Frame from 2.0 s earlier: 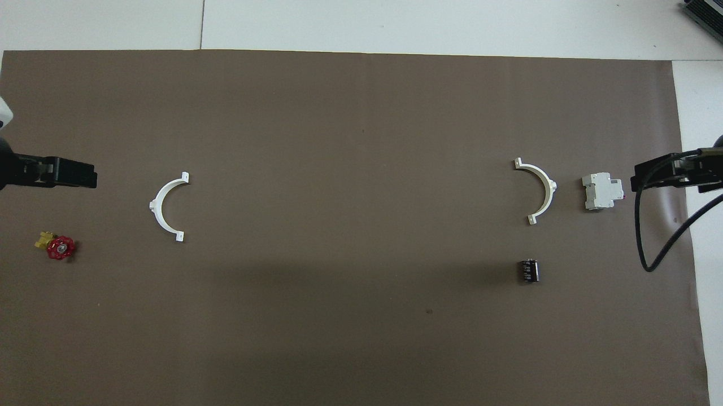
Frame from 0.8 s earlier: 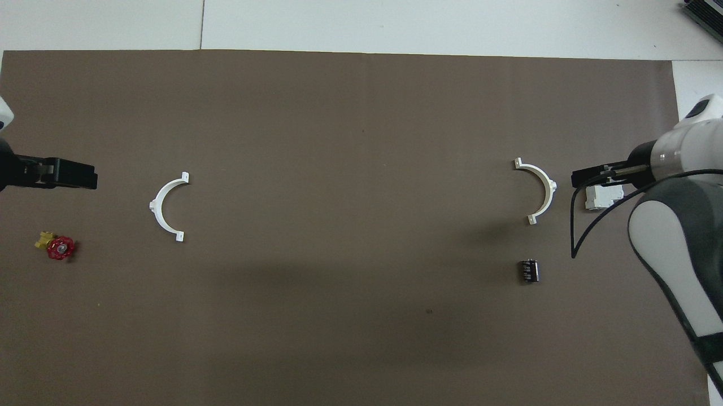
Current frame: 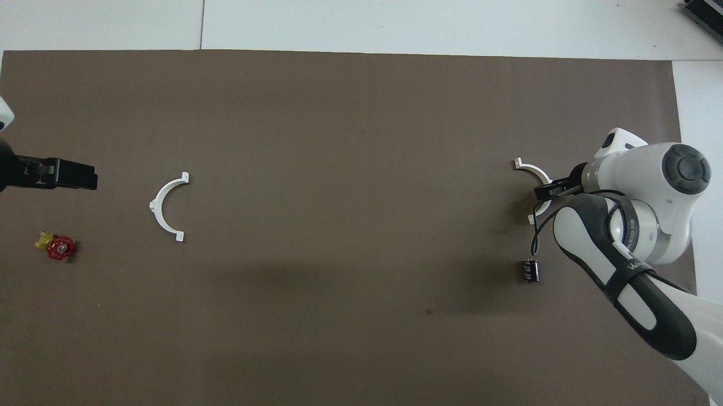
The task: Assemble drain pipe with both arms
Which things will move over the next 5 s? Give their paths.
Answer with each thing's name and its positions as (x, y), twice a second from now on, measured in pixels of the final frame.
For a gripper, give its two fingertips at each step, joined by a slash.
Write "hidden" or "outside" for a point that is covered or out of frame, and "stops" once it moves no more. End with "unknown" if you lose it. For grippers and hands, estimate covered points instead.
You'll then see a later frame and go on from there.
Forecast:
white half-ring pipe clamp: (535, 191) (535, 190) (507, 179) (420, 188) (378, 196) (369, 203) stops
robot's left gripper: (86, 179)/(19, 178) (86, 179)/(19, 178) (86, 179)/(19, 178) (86, 179)/(19, 178) (86, 179)/(19, 178) (86, 180)/(19, 179) (109, 168)/(48, 167) (140, 171)/(90, 172) (148, 191)/(103, 194) (163, 194)/(125, 208) (165, 196)/(127, 211)
robot's right gripper: (572, 178)/(539, 189) (558, 178)/(543, 183) (532, 166)/(524, 168) (431, 183)/(422, 184) (392, 193)/(383, 194) (387, 197)/(373, 199) (429, 177)/(387, 177) (548, 170)/(500, 166) (651, 180)/(599, 176) (711, 183)/(650, 179) (711, 192)/(648, 188)

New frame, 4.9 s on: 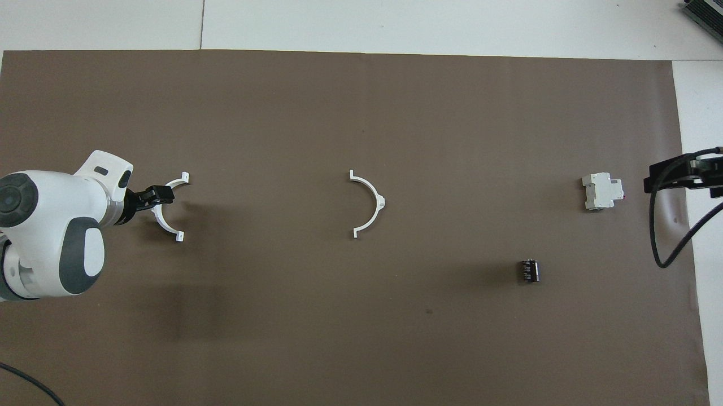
white half-ring pipe clamp: (169, 206) (169, 206) (169, 202) (176, 198) (197, 191) (260, 196) (284, 200) (285, 195) (299, 194) (315, 200) (323, 201)
robot's left gripper: (164, 195)/(126, 210) (164, 199)/(132, 213) (154, 205)/(147, 208) (167, 201)/(160, 204) (184, 196)/(177, 199) (247, 201)/(240, 204) (272, 204)/(264, 207) (272, 199)/(264, 202) (283, 190)/(276, 193) (311, 205)/(304, 207) (311, 205)/(304, 208)

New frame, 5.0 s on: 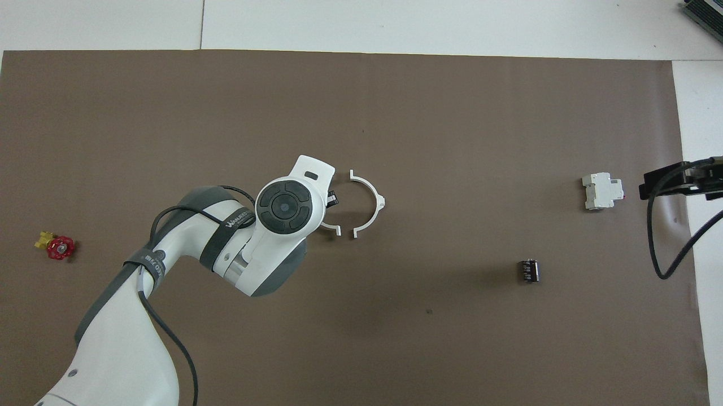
white half-ring pipe clamp: (322, 201) (330, 208) (337, 210) (335, 208) (333, 205) stops
robot's left gripper: (311, 205)/(304, 208) (320, 212)/(313, 216) (326, 215)/(319, 218) (325, 212)/(317, 215) (322, 207)/(315, 210) (323, 205)/(316, 208) (324, 206)/(317, 209) (325, 206)/(318, 209) (326, 205)/(319, 208) (326, 205)/(319, 208) (336, 200)/(304, 211)

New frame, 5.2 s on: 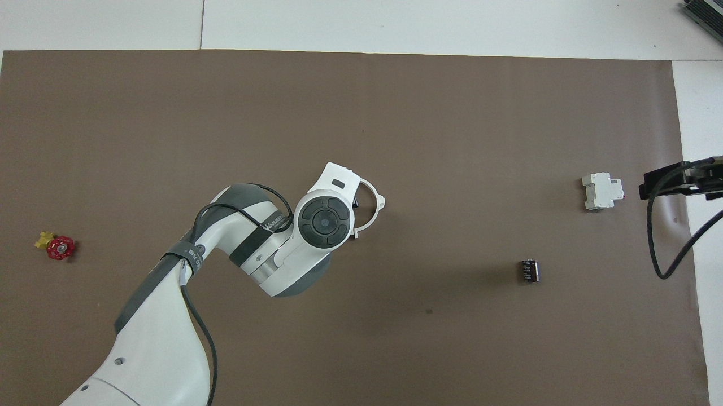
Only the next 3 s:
robot's left gripper: (339, 199)/(302, 212) (332, 195)/(294, 209) (293, 186)/(248, 202) (136, 177)/(77, 185) (58, 207)/outside (81, 190)/(14, 189) (97, 186)/(31, 183)

